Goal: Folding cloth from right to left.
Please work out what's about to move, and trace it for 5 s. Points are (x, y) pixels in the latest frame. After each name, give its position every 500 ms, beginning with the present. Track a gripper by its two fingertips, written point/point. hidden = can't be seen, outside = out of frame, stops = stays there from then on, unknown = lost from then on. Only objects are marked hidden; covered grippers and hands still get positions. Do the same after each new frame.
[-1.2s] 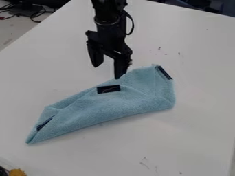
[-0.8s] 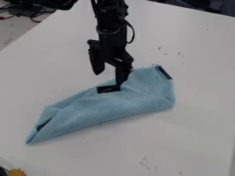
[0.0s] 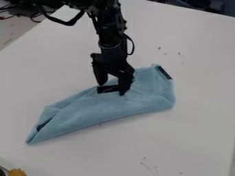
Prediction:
light blue cloth: (108, 103) (108, 103) (106, 104) (106, 103) (106, 102) (107, 103) (107, 103) (107, 104) (109, 105) (108, 109) (106, 117)
black robot gripper: (101, 85)/(122, 95) (102, 89)/(122, 98) (105, 91)/(116, 97) (108, 90)/(113, 93) (110, 90)/(114, 92) (111, 89)/(115, 92) (111, 89)/(115, 91) (112, 87)/(116, 89) (114, 81)/(117, 82) (122, 90)/(126, 92) (134, 111)/(138, 112)

